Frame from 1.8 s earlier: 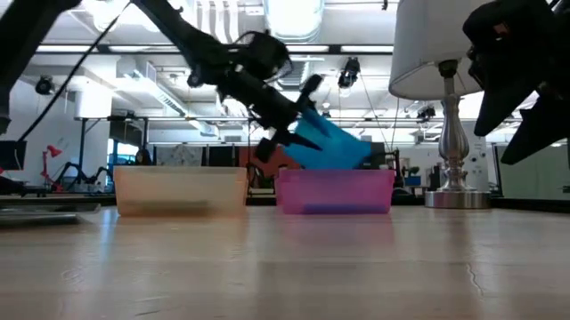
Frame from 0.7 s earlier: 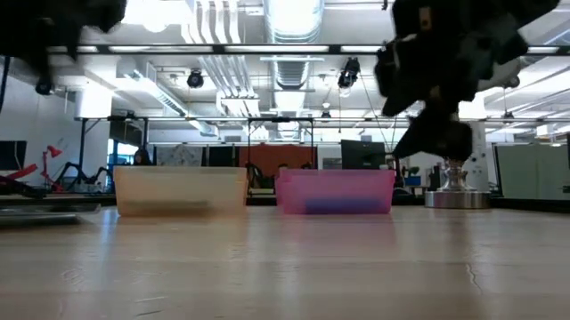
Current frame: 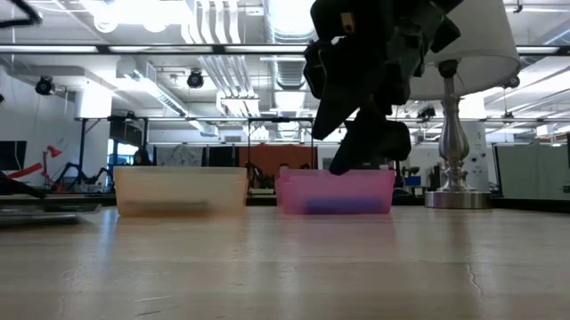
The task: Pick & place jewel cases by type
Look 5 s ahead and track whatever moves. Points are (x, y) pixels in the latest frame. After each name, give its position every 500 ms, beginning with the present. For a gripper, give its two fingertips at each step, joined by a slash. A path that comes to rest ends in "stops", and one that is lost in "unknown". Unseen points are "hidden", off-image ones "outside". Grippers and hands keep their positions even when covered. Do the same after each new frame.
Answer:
blue plastic disc case: hidden (76, 242) (118, 232) (159, 222) (201, 212) (230, 173) (353, 86) (322, 151) (327, 182) (330, 195) (330, 195)
robot's left gripper: outside (74, 174)/(105, 152) outside outside/(15, 249) (109, 226)/(141, 195) (143, 192)/(169, 162) (154, 55)/(167, 26) (168, 47)/(180, 21) (141, 65)/(155, 42) (49, 132)/(71, 125) (59, 166)/(60, 166)
robot's right gripper: (319, 143)/(335, 173) (338, 141)/(354, 174) (298, 124)/(319, 164) (243, 184)/(273, 219) (213, 184)/(244, 227) (229, 161)/(237, 174) (343, 91)/(343, 91) (317, 149)/(318, 150) (327, 161)/(340, 168) (335, 98)/(347, 114) (308, 129)/(322, 143)

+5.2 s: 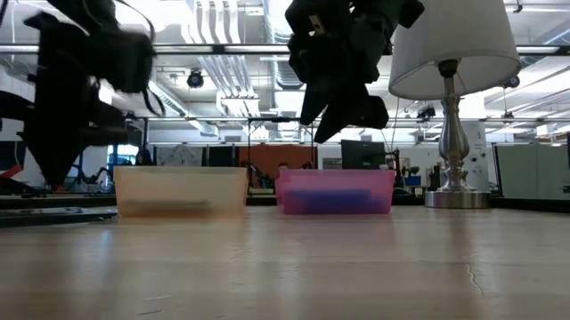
clear CD jewel case: (48, 216) (51, 217) (53, 220) (53, 220) (62, 221) (76, 223) (78, 223) (78, 223) (88, 226) (105, 230) (105, 231)
robot's left gripper: (58, 180)/(58, 180) (61, 216)/(61, 216) (97, 179)/(97, 179) (78, 178)/(78, 178) (98, 216)/(98, 216) (223, 160)/(223, 160) (64, 164)/(64, 164) (68, 195)/(68, 195) (58, 216)/(58, 216) (6, 233)/(6, 233) outside
robot's right gripper: (306, 127)/(317, 141) (294, 118)/(302, 129) (295, 119)/(301, 127) (296, 118)/(301, 126) (296, 118)/(301, 126) (340, 126)/(343, 133) (320, 115)/(322, 121) (321, 115)/(323, 121) (298, 138)/(303, 147) (213, 201)/(248, 237) (186, 210)/(229, 253)

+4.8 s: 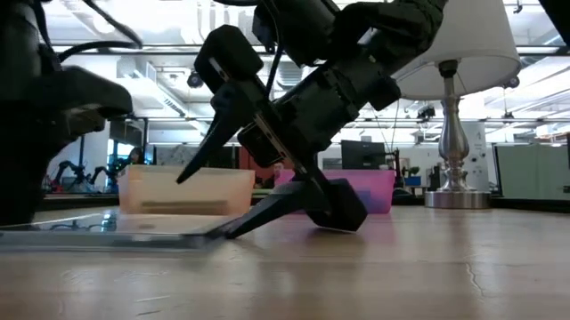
clear CD jewel case: (109, 231) (100, 231) (89, 174) (93, 176) (118, 178) (201, 144) (209, 98) (185, 155) (189, 184) (191, 196) (191, 196)
robot's left gripper: (6, 235)/(7, 235) outside outside outside (55, 234)/(55, 234) (72, 96)/(72, 96) outside outside outside outside (148, 23)/(148, 23)
robot's right gripper: (188, 210)/(232, 255) (180, 172)/(217, 217) (166, 74)/(196, 134) (150, 87)/(179, 140) (168, 141)/(177, 154) (224, 127)/(225, 129) (217, 92)/(217, 93) (178, 131)/(183, 138) (166, 139)/(190, 155) (206, 93)/(226, 110) outside/(264, 9)

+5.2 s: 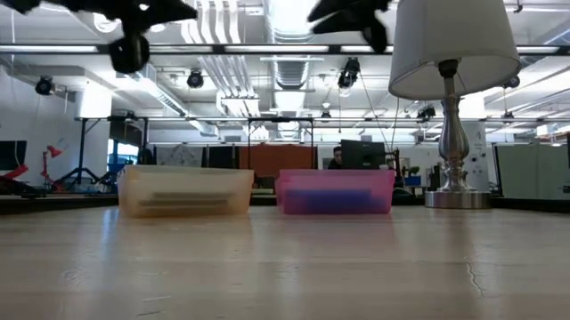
robot's left gripper: (192, 6)/(192, 6) (164, 37)/(164, 37) (139, 32)/(139, 32) (136, 110)/(136, 110) (138, 97)/(138, 97) (140, 92)/(140, 92) (140, 96)/(140, 96) (140, 96)/(140, 96) (140, 96)/(140, 96) (140, 96)/(140, 96) (141, 88)/(141, 88)
robot's right gripper: (303, 23)/(307, 32) (376, 25)/(375, 34) (419, 55)/(417, 63) (426, 70)/(424, 77) (446, 53)/(441, 62) (464, 29)/(457, 40) (457, 69)/(452, 77) (458, 72)/(453, 79) (473, 49)/(465, 55) stops

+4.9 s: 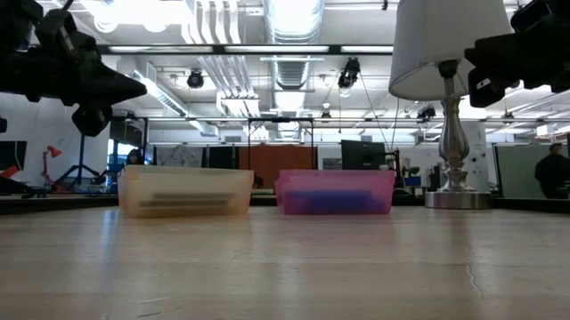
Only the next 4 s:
robot's left gripper: (142, 95)/(142, 95) (136, 84)/(136, 84) stops

